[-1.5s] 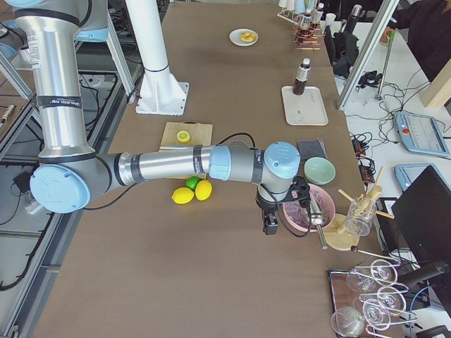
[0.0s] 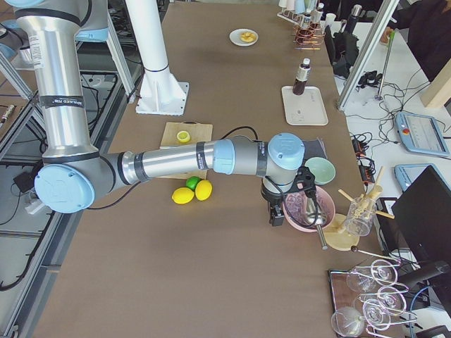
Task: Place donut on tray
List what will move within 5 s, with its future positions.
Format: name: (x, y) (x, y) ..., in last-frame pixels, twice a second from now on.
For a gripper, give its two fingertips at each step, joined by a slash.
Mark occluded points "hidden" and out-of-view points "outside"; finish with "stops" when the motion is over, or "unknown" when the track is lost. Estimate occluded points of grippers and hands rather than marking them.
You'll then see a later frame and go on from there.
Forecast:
white plate with donut: (244, 37) (244, 37) (244, 37) (244, 37) (244, 37) (244, 37) (244, 38) (244, 38) (247, 39) (252, 39) (256, 43)
robot's left gripper: outside outside outside (244, 5)/(243, 9) (242, 20)/(241, 24) (243, 24)/(242, 28) (244, 27)/(243, 30) (244, 30)/(244, 30) (244, 32)/(244, 32) (250, 31)/(250, 31) (255, 34)/(255, 34)
robot's right gripper: (266, 196)/(272, 221) (268, 195)/(274, 220) (267, 195)/(273, 220) (265, 196)/(271, 221) (264, 197)/(269, 222) (264, 197)/(269, 222) (266, 196)/(271, 221) (266, 196)/(271, 220) (267, 195)/(272, 220) (274, 186)/(279, 211) (277, 165)/(279, 187)

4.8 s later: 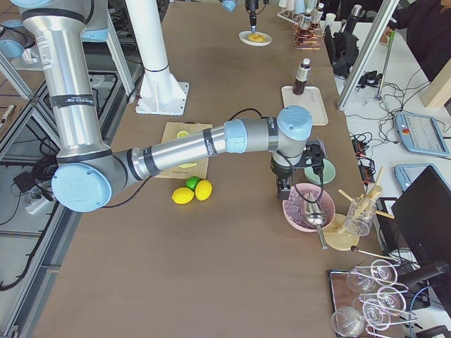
white plate with donut: (255, 39) (258, 49) (261, 59) (263, 66) hidden hidden (257, 86) stops
robot's left gripper: (253, 32)/(253, 32) (259, 36)/(259, 36) (261, 50)/(261, 50) (258, 60)/(258, 60) (250, 70)/(250, 70) stops
robot's right gripper: (277, 173)/(280, 197) (278, 153)/(279, 174) (282, 121)/(283, 140) (277, 101)/(278, 119) (263, 86)/(263, 102) (259, 80)/(259, 97) (259, 86)/(259, 102) (260, 92)/(259, 105) (259, 94)/(259, 105) (259, 92)/(259, 103) (258, 92)/(258, 101)

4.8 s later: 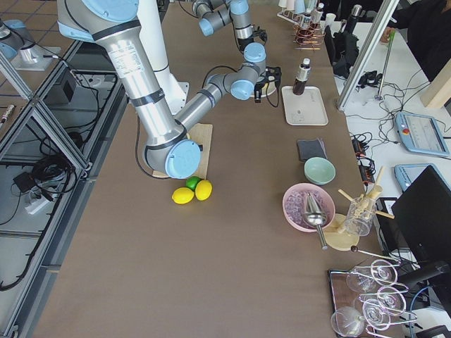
white plate with donut: (258, 87) (258, 87) (258, 87) (258, 87) (258, 87) (261, 88) (274, 91) (291, 95) (308, 99) (310, 102) (307, 104)
robot's left gripper: (252, 73)/(252, 73) (252, 73)/(252, 73) (253, 73)/(253, 73) (255, 72)/(255, 73) (255, 70)/(256, 74) (255, 66)/(257, 73) (257, 64)/(260, 71) (261, 61)/(264, 68) (266, 57)/(268, 64) (270, 54)/(272, 61) (272, 42)/(273, 50)
robot's right gripper: (259, 92)/(259, 102) (258, 93)/(258, 99) (257, 96)/(257, 98) (258, 96)/(258, 97) (258, 96)/(258, 97) (259, 97)/(259, 98) (269, 106)/(269, 107) (286, 106)/(285, 107) (303, 108)/(303, 109) (302, 111)/(302, 112) (301, 106)/(297, 115)

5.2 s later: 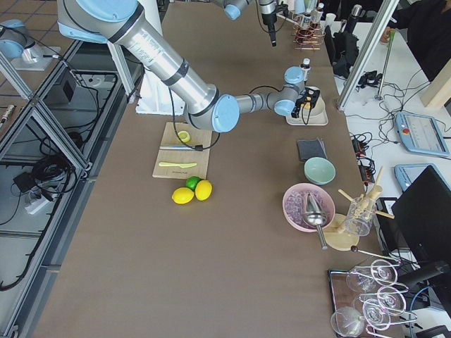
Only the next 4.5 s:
robot's left gripper: (273, 37)/(274, 46) (274, 16)/(273, 26) (268, 11)/(267, 20) (264, 5)/(262, 14) outside/(261, 9) outside/(259, 2) outside/(259, 0) outside/(257, 1) outside outside
robot's right gripper: (302, 105)/(298, 117) (304, 103)/(298, 117) (292, 109)/(288, 123) (272, 154)/(276, 169) (259, 197)/(263, 218) (250, 230)/(254, 256) (242, 241)/(246, 269) (242, 241)/(245, 269) (245, 233)/(246, 260) (245, 226)/(247, 252)

